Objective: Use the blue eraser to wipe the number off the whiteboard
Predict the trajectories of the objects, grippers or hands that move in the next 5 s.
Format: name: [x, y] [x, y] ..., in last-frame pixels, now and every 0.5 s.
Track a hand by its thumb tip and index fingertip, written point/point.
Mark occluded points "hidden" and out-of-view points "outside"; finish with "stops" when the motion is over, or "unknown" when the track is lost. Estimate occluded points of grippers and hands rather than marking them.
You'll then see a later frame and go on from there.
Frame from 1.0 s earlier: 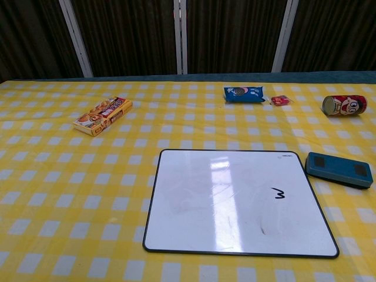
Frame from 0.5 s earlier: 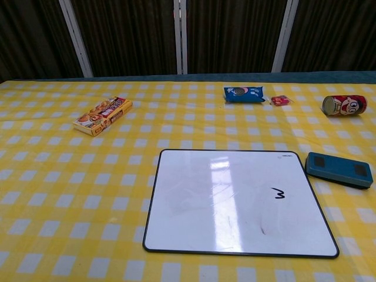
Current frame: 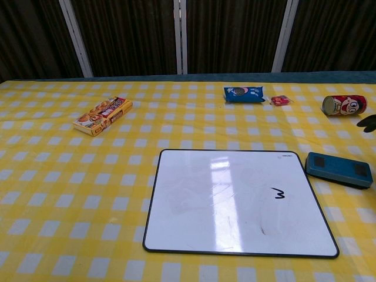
blue whiteboard eraser: [339, 170] [339, 170] [339, 170] [334, 165] [295, 163] [283, 176] [286, 203] [290, 193] [289, 181] [283, 205] [280, 196]
five-fingered robot hand: [375, 169]/[357, 125] [348, 177]/[326, 133] [337, 180]/[322, 144] [329, 172]/[319, 145] [289, 173]/[277, 146] [278, 187]/[265, 161] [284, 217]/[265, 187] [287, 206]/[270, 178] [285, 192]/[271, 166] [282, 219]/[263, 190] [278, 209]/[260, 181]

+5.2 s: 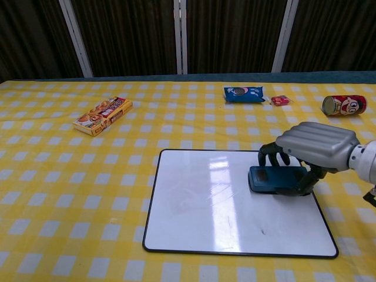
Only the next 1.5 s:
blue whiteboard eraser: [280, 180] [296, 163] [324, 150] [323, 152]
five-fingered robot hand: [276, 191]/[262, 166] [290, 173]/[278, 149] [323, 159]/[309, 129] [344, 164]/[317, 106]

